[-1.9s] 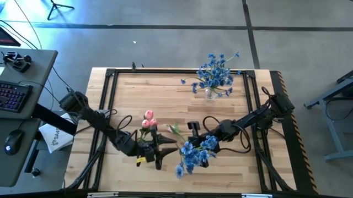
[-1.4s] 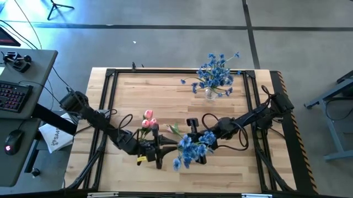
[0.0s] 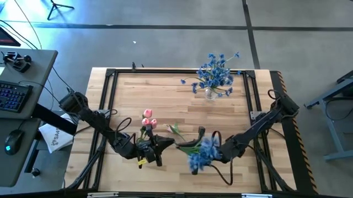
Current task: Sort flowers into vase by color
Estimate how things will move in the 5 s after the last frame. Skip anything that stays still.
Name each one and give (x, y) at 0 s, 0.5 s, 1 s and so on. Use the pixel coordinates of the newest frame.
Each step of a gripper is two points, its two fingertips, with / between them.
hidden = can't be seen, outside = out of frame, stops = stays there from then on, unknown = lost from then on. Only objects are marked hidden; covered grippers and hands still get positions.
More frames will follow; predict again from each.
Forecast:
blue flower bunch: (199, 152) (210, 128) (228, 101) (231, 89) (232, 81) (229, 81) (227, 80) (217, 83) (216, 86) (218, 90) (214, 89)
robot's left gripper: (174, 139)/(174, 139) (172, 146)/(173, 151) (152, 164)/(153, 170) (135, 126)/(137, 132) (136, 120)/(138, 125) stops
robot's right gripper: (177, 148)/(177, 148) (196, 130)/(196, 130) (217, 112)/(217, 112) (223, 87)/(223, 87) (218, 82)/(218, 82) (216, 84)/(216, 84) (215, 87)/(215, 87) (210, 92)/(211, 91) (208, 97)/(211, 93) (210, 98)/(213, 94) (210, 97)/(211, 97)

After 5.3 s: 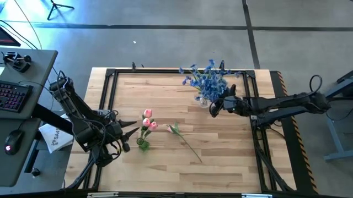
pink tulip: (181, 138) (181, 138) (181, 138) (181, 138) (181, 138) (181, 139) (181, 139) (181, 139) (181, 139) (181, 139) (171, 143)
green vase with pink tulips: (146, 131) (146, 131) (146, 131) (146, 131) (146, 131) (146, 131) (146, 131) (147, 124) (145, 108) (144, 103) (143, 103)
robot's left gripper: (137, 122)/(139, 127) (137, 122)/(139, 127) (137, 123)/(139, 128) (129, 145)/(129, 150) (128, 150)/(128, 154) (137, 143)/(138, 148) (138, 137)/(141, 146) (144, 132)/(146, 140) (143, 115)/(146, 119) (140, 115)/(144, 123) (136, 131)/(138, 140)
robot's right gripper: (210, 98)/(210, 97) (211, 109)/(215, 103) (216, 124)/(220, 118) (191, 147)/(193, 141) (183, 140)/(185, 137) (186, 138)/(186, 137) (186, 138)/(186, 138) (185, 138)/(186, 138) (185, 138)/(185, 137) (185, 137)/(185, 137) (173, 144)/(173, 143)

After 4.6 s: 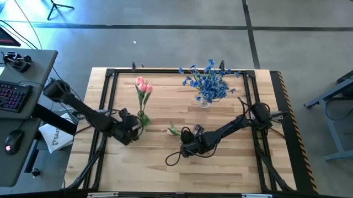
pink tulip: (181, 139) (169, 144) (160, 149) (159, 152) (158, 152) (146, 143) (127, 121) (127, 107) (127, 107) (133, 109) (145, 107)
robot's left gripper: (138, 117)/(142, 125) (137, 136)/(138, 145) (147, 144)/(146, 155) (164, 146)/(163, 158) (167, 152)/(166, 156) (155, 144)/(155, 144) (133, 112)/(133, 113) (131, 105)/(131, 105) (130, 103)/(130, 103) (134, 108)/(135, 111) (126, 108)/(129, 114)
robot's right gripper: (185, 137)/(185, 137) (171, 145)/(171, 145) (165, 150)/(165, 150) (164, 153)/(164, 153) (164, 153)/(164, 153) (168, 149)/(168, 144) (170, 145)/(171, 140) stops

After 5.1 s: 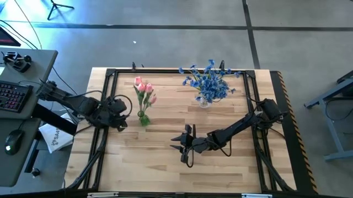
pink tulip: (148, 107) (148, 107) (148, 107) (148, 100) (149, 90) (145, 81) (143, 77) (144, 79) stops
green vase with pink tulips: (143, 102) (143, 102) (143, 102) (143, 95) (144, 85) (141, 77) (137, 73) stops
robot's left gripper: (126, 109)/(129, 114) (137, 117)/(140, 122) (140, 112)/(143, 117) (142, 110)/(143, 112) (140, 97)/(141, 99) (139, 87)/(141, 89) (137, 86)/(139, 87) (139, 87)/(141, 88) (138, 87)/(142, 90) (137, 94)/(141, 97) (145, 108)/(145, 112)

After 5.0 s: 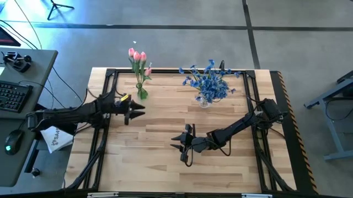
robot's left gripper: (145, 108)/(145, 112) (140, 114)/(139, 121) (140, 112)/(139, 118) (139, 108)/(139, 114) stops
robot's right gripper: (171, 145)/(172, 140) (171, 145)/(172, 140) (171, 147)/(172, 142) (191, 139)/(191, 134) (215, 122)/(214, 117) (226, 118)/(224, 113) (228, 119)/(227, 114) (225, 127)/(223, 122) (224, 120)/(223, 115) stops

